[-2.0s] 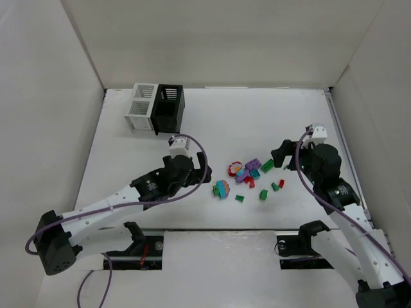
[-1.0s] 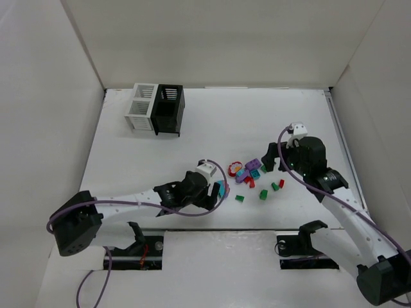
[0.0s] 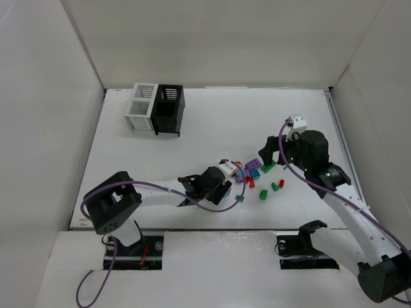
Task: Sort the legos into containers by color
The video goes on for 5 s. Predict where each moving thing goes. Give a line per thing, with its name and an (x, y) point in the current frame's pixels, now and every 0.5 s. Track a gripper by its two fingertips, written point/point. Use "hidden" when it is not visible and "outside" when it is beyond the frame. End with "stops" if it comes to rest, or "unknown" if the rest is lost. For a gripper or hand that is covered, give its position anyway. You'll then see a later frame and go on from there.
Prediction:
long teal lego brick: (225, 190) hidden hidden hidden (222, 174) stops
rounded purple lego with orange print: (227, 189) hidden hidden hidden (219, 172) (219, 172) (219, 172) (219, 172) (219, 172) hidden hidden
red flower, teal and purple lego stack: (239, 172) (239, 172) (241, 163) (241, 157) stops
robot's left gripper: (213, 187)/(221, 194) (214, 185)/(224, 195) (219, 185)/(224, 191) (216, 180)/(222, 185) (180, 126)/(188, 125) (133, 96)/(140, 93) (127, 105)/(143, 97) (149, 111)/(172, 107) (201, 156)/(221, 162) (209, 169)/(228, 178) (217, 171)/(228, 176)
robot's right gripper: (259, 151)/(279, 146) (260, 150)/(281, 145) (261, 150)/(281, 145) (261, 150)/(282, 145) (260, 152)/(280, 146) (257, 142)/(278, 137) (259, 138)/(281, 134) (261, 140)/(282, 136) (260, 147)/(281, 142) stops

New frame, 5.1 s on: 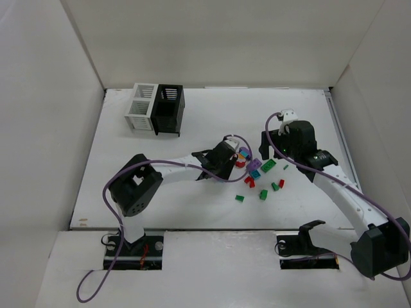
long teal lego brick: (222, 174) hidden (235, 146) (235, 146) hidden hidden (240, 148) (241, 152) (238, 155) (236, 158) (244, 150)
rounded purple lego with orange print: hidden hidden hidden hidden hidden hidden (236, 146) (235, 153) (233, 155) (231, 158) (221, 148)
robot's left gripper: (218, 171)/(227, 175) (222, 162)/(231, 166) (230, 148)/(239, 152) (230, 144)/(239, 149) (231, 143)/(240, 148) (225, 141)/(245, 153) (210, 138)/(227, 153) (225, 152)/(232, 172) (231, 149)/(235, 170) (233, 157)/(234, 163) (223, 147)/(225, 153)
robot's right gripper: (260, 148)/(280, 144) (253, 149)/(272, 142) (242, 141)/(257, 135) (235, 143)/(248, 139) (234, 141)/(239, 140) (233, 140)/(238, 139) (241, 142)/(243, 138) (239, 148)/(240, 142) (235, 154)/(234, 147) (234, 156)/(233, 149) (245, 146)/(245, 140)

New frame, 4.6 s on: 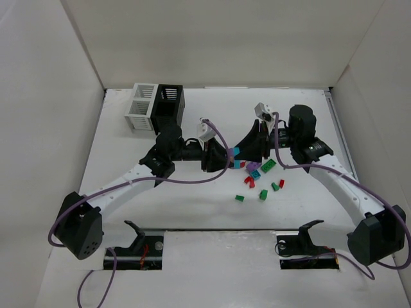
long teal lego brick: (236, 158) (246, 148) (258, 142) (265, 139) (266, 139) (260, 134) (244, 133) (235, 136) (233, 136) (231, 135) (226, 127)
rounded purple lego with orange print: (231, 158) (218, 145) hidden hidden hidden hidden hidden hidden hidden hidden hidden
robot's left gripper: (233, 157)/(234, 163) (220, 144)/(223, 150) (179, 105)/(186, 105) (160, 99)/(166, 97) (156, 100)/(168, 97) (157, 104)/(179, 101) (221, 122)/(231, 137) (228, 126)/(233, 143) (232, 130)/(234, 149) (236, 137)/(237, 142) (232, 130)/(232, 135)
robot's right gripper: (234, 156)/(233, 149) (247, 145)/(247, 138) (257, 136)/(259, 131) (263, 135)/(267, 131) (264, 134)/(268, 131) (263, 131)/(268, 128) (235, 132)/(236, 128) (231, 133)/(231, 128) (232, 133)/(232, 127) (228, 132)/(228, 127) (234, 130)/(234, 118)

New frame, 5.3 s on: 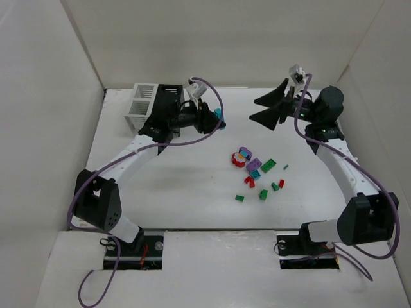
long teal lego brick: (220, 119) (182, 71) hidden (166, 97) hidden hidden hidden hidden hidden hidden hidden
square purple lego brick: (254, 165) (254, 165) (254, 165) (254, 165) (254, 165) (254, 165) (253, 165) (252, 165) (251, 164) (250, 161) (244, 150)
robot's left gripper: (222, 119)/(225, 122) (182, 78)/(187, 77) (168, 82)/(174, 81) (161, 84)/(179, 79) (161, 89)/(181, 84) (174, 102)/(197, 100) (180, 124)/(202, 121) (180, 130)/(203, 128) (180, 130)/(202, 128) (181, 131)/(204, 129) (196, 132)/(217, 134)
robot's right gripper: (250, 115)/(254, 101) (272, 111)/(292, 108) (277, 121)/(298, 121) (277, 124)/(298, 124) (272, 132)/(293, 131) (252, 154)/(271, 153) (244, 160)/(259, 164) (249, 161)/(263, 166) (247, 159)/(261, 164) (245, 160)/(257, 164) (238, 143)/(249, 140)

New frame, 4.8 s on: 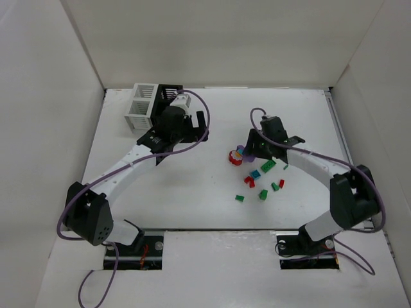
square purple lego brick: (249, 157) (236, 138) hidden hidden hidden hidden hidden (227, 133) (205, 122) (177, 107) (168, 109)
robot's left gripper: (186, 132)/(209, 131) (215, 129)/(230, 135) (224, 131)/(241, 138) (217, 133)/(236, 137) (225, 133)/(238, 137) (231, 132)/(238, 134) (231, 130)/(237, 131) (227, 128)/(234, 129) (207, 117)/(214, 117) (163, 94)/(170, 92) (160, 99)/(166, 97)
robot's right gripper: (244, 152)/(256, 155) (231, 145)/(238, 135) (224, 150)/(229, 137) (225, 145)/(234, 133) (226, 147)/(234, 135) (227, 143)/(237, 132) (227, 141)/(237, 130) (223, 141)/(237, 126) (225, 146)/(241, 127) (237, 144)/(255, 128) (246, 141)/(265, 129)

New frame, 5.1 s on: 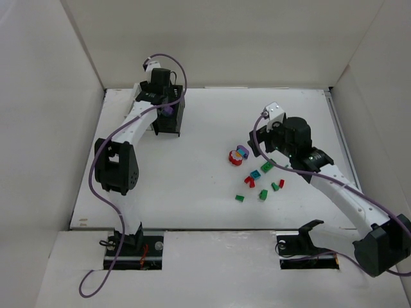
robot's left gripper: (156, 99)/(168, 96) (152, 105)/(174, 99) (191, 124)/(214, 124) (187, 138)/(209, 137) (185, 138)/(208, 137) (186, 140)/(208, 140) (186, 141)/(208, 140) (185, 141)/(208, 140) (189, 141)/(211, 141) (192, 142)/(213, 142) (192, 143)/(214, 144)
robot's right gripper: (248, 141)/(267, 129) (250, 142)/(270, 132) (251, 150)/(269, 149) (234, 140)/(250, 137) (237, 144)/(248, 139) (237, 144)/(246, 140) (237, 145)/(244, 142) (240, 146)/(243, 145) (243, 138)/(246, 137) (243, 149)/(253, 150) (243, 152)/(251, 155)

